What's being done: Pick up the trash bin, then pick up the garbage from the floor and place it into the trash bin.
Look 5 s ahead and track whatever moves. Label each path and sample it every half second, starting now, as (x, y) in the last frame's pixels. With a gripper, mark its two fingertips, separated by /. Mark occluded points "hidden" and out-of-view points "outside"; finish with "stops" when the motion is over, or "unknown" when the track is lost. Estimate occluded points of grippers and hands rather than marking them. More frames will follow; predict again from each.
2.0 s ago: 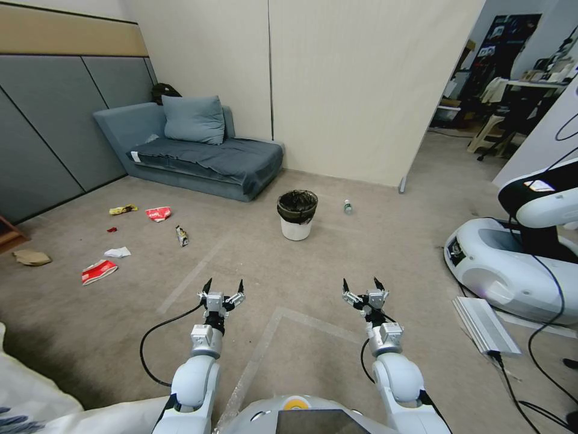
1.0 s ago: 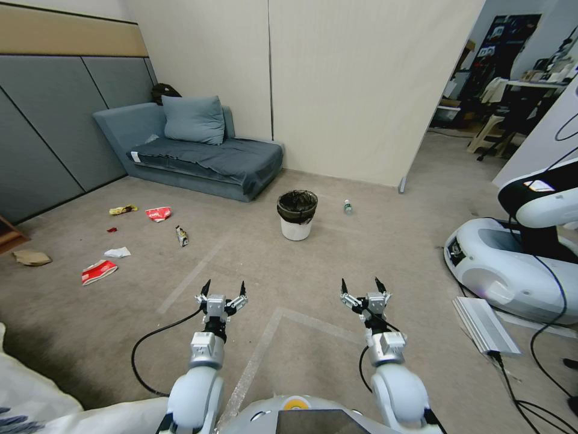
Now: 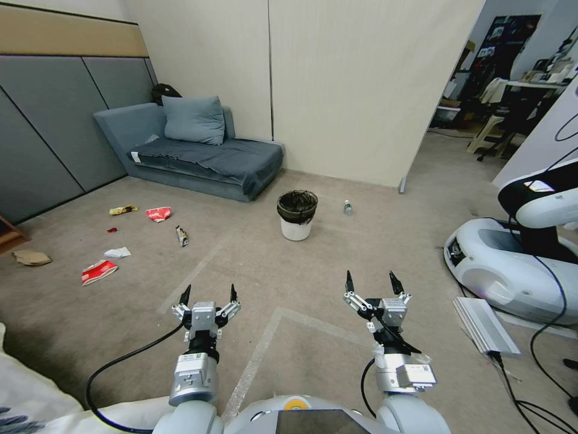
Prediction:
white trash bin with black liner: (297, 214) (297, 215) (299, 229) (300, 242) (302, 255) (304, 282) (307, 307) stops
plastic bottle with green label: (348, 207) (348, 208) (352, 218) (357, 228) (361, 237) (370, 256) (378, 274) stops
robot's left gripper: (191, 287)/(233, 286) (193, 287)/(234, 286) (194, 286)/(235, 285) (193, 285)/(234, 285) (194, 285)/(235, 285) (195, 285)/(236, 285) (196, 285)/(237, 285) (200, 285)/(241, 285) (239, 282)/(274, 287) (253, 275)/(282, 284) (262, 279)/(289, 286)

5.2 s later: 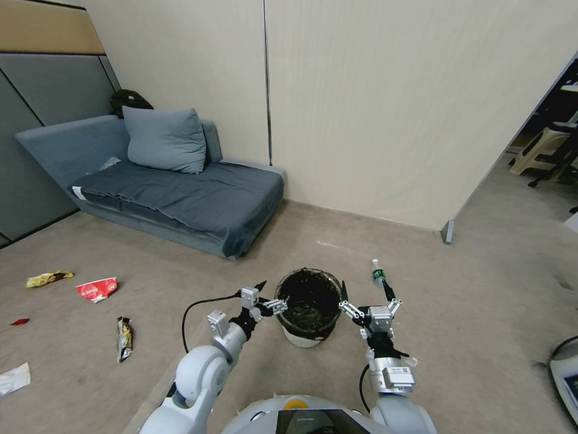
robot's left gripper: (266, 282)/(292, 289) (274, 287)/(298, 292) (272, 285)/(296, 289) (270, 287)/(294, 290) (267, 288)/(290, 289) (268, 289)/(290, 290) (274, 295)/(291, 296) (281, 305)/(286, 305) (283, 313)/(284, 313) (278, 310)/(279, 310) (278, 308)/(279, 308)

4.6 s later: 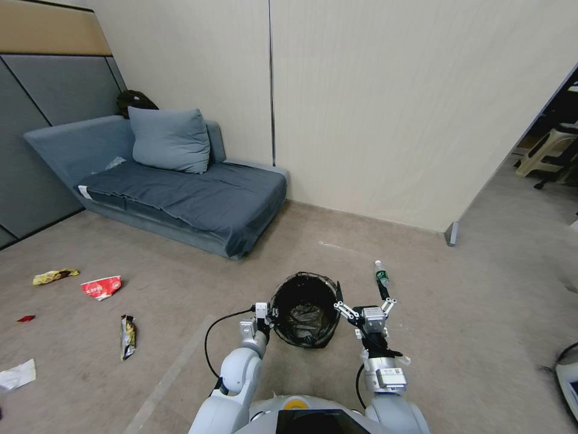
white trash bin with black liner: (305, 310) (305, 310) (305, 310) (305, 310) (305, 310) (303, 312) (295, 298) (281, 281) (280, 284) stops
robot's left gripper: (278, 309)/(279, 309) (278, 308)/(279, 308) (278, 308)/(279, 308) (278, 308)/(279, 308) (278, 308)/(279, 308) (278, 307)/(279, 307) (261, 286)/(262, 286) (241, 264)/(241, 264) (242, 267)/(243, 267) (242, 271)/(242, 271) (243, 271)/(243, 272)
robot's right gripper: (375, 279)/(337, 283) (375, 278)/(337, 282) (381, 278)/(342, 281) (386, 276)/(346, 278) (386, 276)/(346, 278) (385, 276)/(345, 278) (385, 276)/(345, 278) (387, 275)/(347, 277) (394, 274)/(353, 275) (407, 274)/(365, 273) (412, 273)/(369, 272)

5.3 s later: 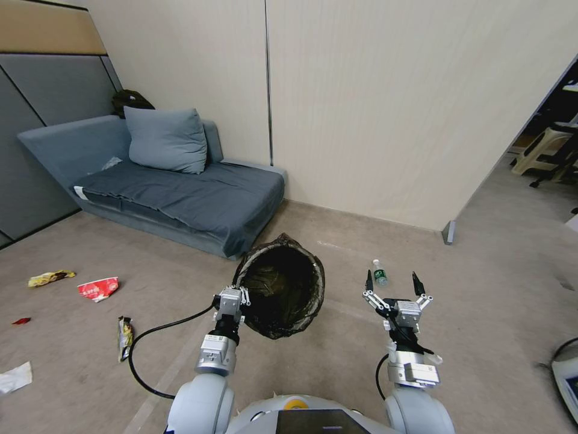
plastic bottle with green label: (379, 274) (379, 274) (382, 282) (393, 306) (399, 320) stops
robot's right gripper: (411, 273)/(368, 272) (409, 273)/(367, 272) (410, 274)/(367, 272) (409, 274)/(367, 273) (407, 273)/(365, 273) (407, 273)/(365, 273) (407, 273)/(365, 273) (407, 273)/(365, 273) (407, 273)/(365, 273) (407, 273)/(365, 273) (445, 267)/(401, 260)

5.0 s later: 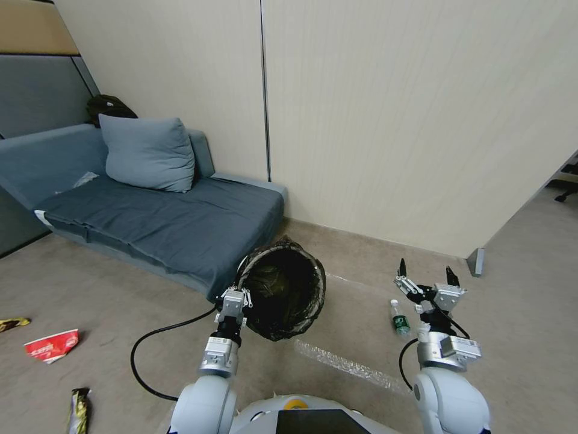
plastic bottle with green label: (399, 319) (399, 319) (399, 319) (399, 319) (399, 319) (399, 319) (399, 319) (399, 319) (399, 320) (399, 321) (389, 296)
robot's right gripper: (445, 267)/(401, 260) (449, 265)/(405, 258) (434, 279)/(397, 273) (420, 288)/(388, 284) (419, 298)/(389, 294) (420, 312)/(392, 309) (417, 322)/(390, 318) (415, 328)/(389, 324) (411, 330)/(388, 326) (403, 330)/(393, 328) (404, 324)/(395, 322)

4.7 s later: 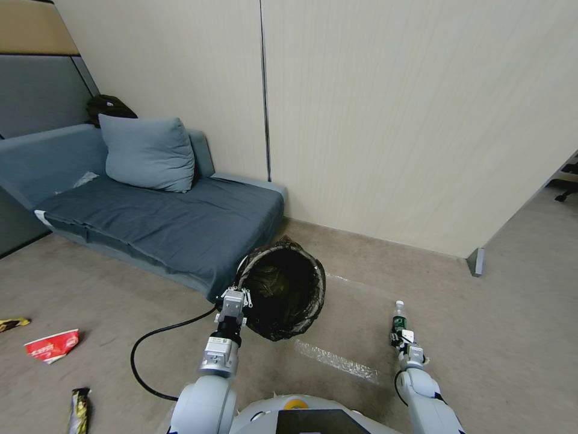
plastic bottle with green label: (399, 321) (383, 279) (358, 245) (312, 268) (297, 285) (296, 283) (292, 281) (284, 286) (278, 300) stops
robot's right gripper: (403, 331)/(394, 329) (405, 298)/(394, 296) (357, 258)/(345, 262) (315, 284)/(304, 295) (301, 298)/(292, 308) (305, 292)/(295, 300) (299, 289)/(289, 297) (297, 290)/(280, 306) (305, 288)/(279, 312) (314, 279)/(284, 303) (379, 250)/(338, 259)

